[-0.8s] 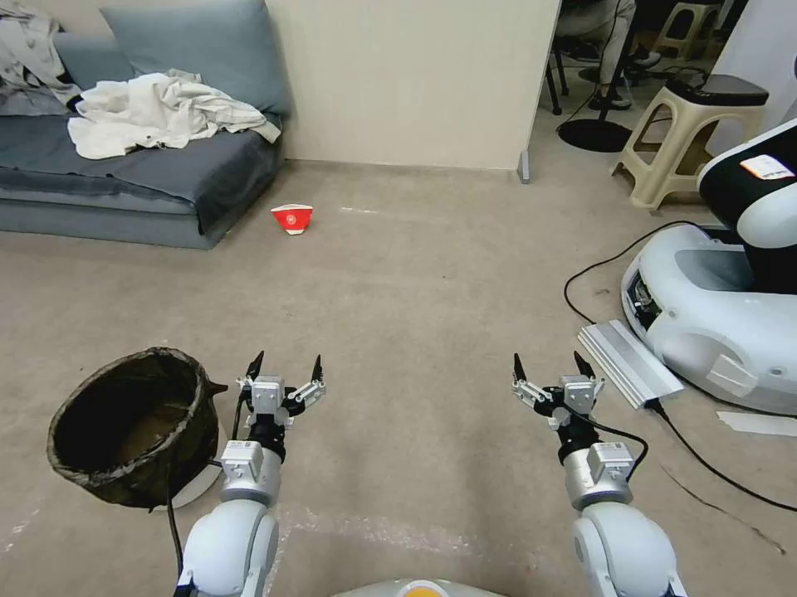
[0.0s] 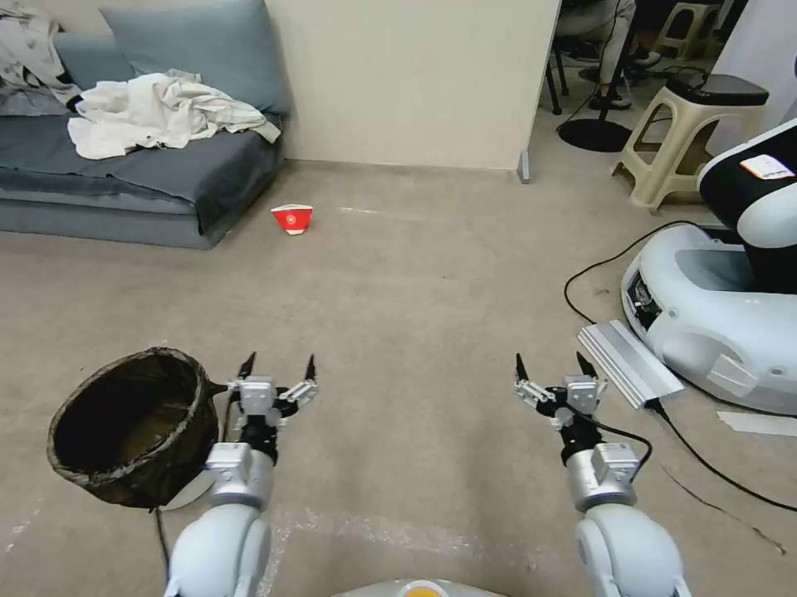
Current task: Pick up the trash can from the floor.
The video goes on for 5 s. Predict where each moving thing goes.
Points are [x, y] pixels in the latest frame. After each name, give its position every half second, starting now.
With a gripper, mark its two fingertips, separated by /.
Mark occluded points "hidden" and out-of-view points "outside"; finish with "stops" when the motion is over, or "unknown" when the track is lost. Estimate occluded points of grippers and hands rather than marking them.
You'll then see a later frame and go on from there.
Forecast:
trash can with black liner: [137, 429] [137, 429] [137, 429] [140, 427] [164, 413] [201, 395] [245, 376] [291, 361] [336, 350] [358, 346] [363, 351]
robot's left gripper: [258, 353]/[316, 355] [197, 367]/[267, 360] [198, 372]/[267, 364] [199, 373]/[267, 365] [194, 374]/[263, 365] [192, 376]/[261, 366] [189, 378]/[258, 367] [187, 379]/[257, 367] [187, 378]/[256, 367] [182, 380]/[252, 367] [181, 380]/[251, 367]
robot's right gripper: [577, 349]/[518, 351] [620, 344]/[551, 338] [621, 341]/[553, 335] [617, 341]/[551, 335] [617, 340]/[550, 335] [614, 341]/[549, 336] [613, 341]/[548, 336] [614, 340]/[549, 335] [613, 338]/[548, 333] [614, 336]/[548, 332] [607, 334]/[542, 333]

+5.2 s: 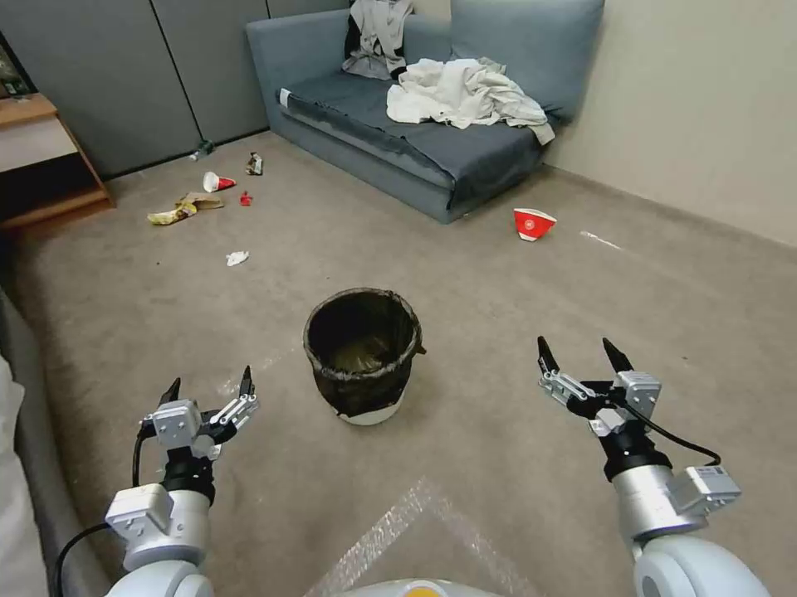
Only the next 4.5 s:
trash can with black liner: [362, 356] [360, 377] [358, 386] [357, 389] [357, 389] [357, 389] [357, 389] [351, 378] [340, 396] [330, 404]
robot's left gripper: [180, 379]/[251, 366] [179, 378]/[249, 365] [191, 370]/[255, 353] [250, 377]/[299, 360] [285, 380]/[329, 363] [297, 393]/[329, 380] [304, 388]/[311, 385] [295, 378]/[296, 377] [277, 396]/[279, 395] [265, 406]/[267, 405]
robot's right gripper: [605, 335]/[541, 333] [601, 336]/[538, 335] [601, 333]/[537, 333] [604, 335]/[539, 335] [623, 338]/[555, 336] [624, 340]/[556, 337] [623, 340]/[555, 337] [621, 339]/[554, 336] [618, 333]/[550, 332] [617, 331]/[549, 331]

